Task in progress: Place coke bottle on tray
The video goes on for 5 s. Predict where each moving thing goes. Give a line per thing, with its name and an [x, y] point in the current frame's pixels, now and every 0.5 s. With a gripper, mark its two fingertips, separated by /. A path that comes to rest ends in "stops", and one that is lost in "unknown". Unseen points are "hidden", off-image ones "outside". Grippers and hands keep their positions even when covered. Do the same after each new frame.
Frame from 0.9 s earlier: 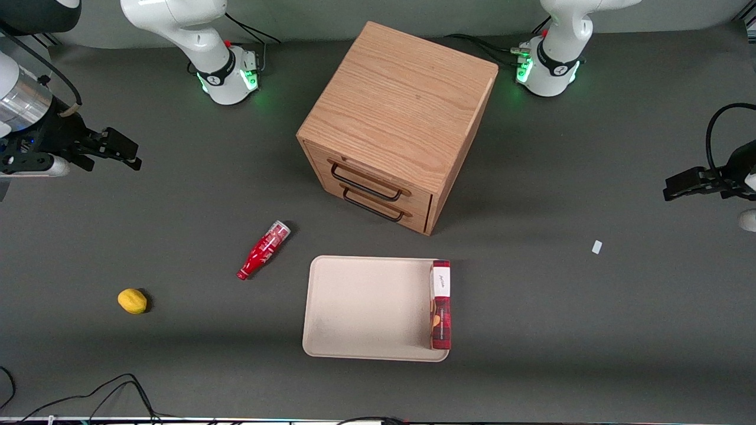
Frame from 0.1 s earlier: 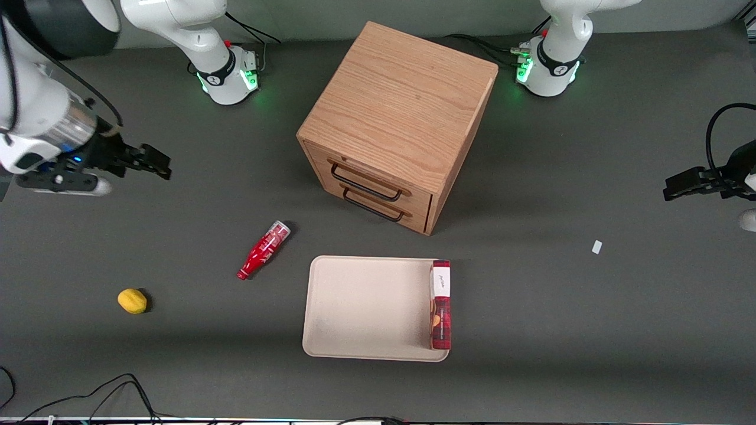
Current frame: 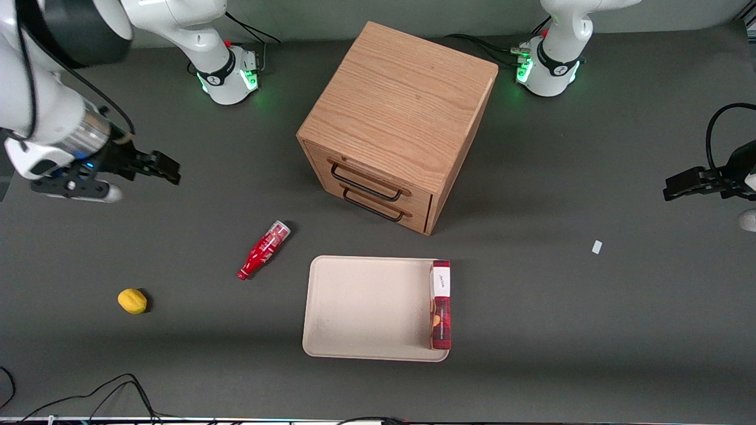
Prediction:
red coke bottle: [265, 249] [265, 249] [265, 249] [265, 249] [265, 249] [265, 249] [263, 250] [254, 252] [242, 250] [269, 272] [298, 297]
gripper: [138, 178]/[179, 182] [200, 207]/[233, 223] [236, 231]/[260, 251] [252, 237]/[274, 256] [257, 238]/[277, 256] [258, 240]/[276, 255] [261, 243]/[274, 254] [244, 243]/[259, 254] [218, 235]/[239, 243] [261, 264]/[285, 263] [290, 299]/[311, 296]

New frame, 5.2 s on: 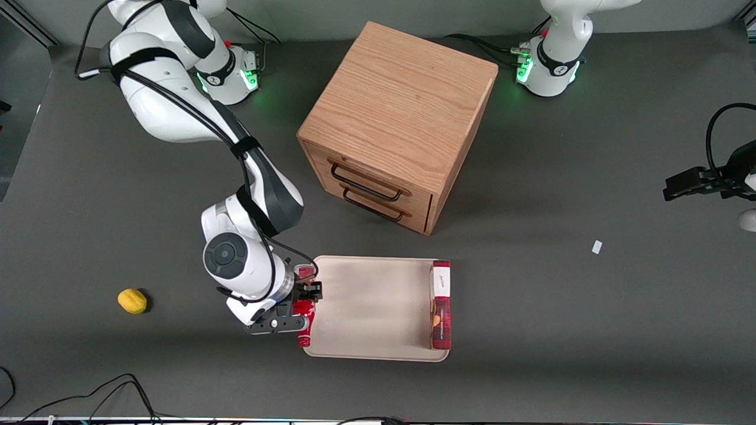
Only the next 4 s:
red coke bottle: [305, 303] [318, 305] [322, 306] stops
gripper: [296, 301]/[316, 299] [312, 300]/[330, 301] [312, 302]/[332, 304] [307, 303]/[337, 307] [307, 304]/[338, 308] [298, 311]/[332, 314] [245, 302]/[282, 305] [188, 249]/[226, 250] [137, 184]/[178, 187]

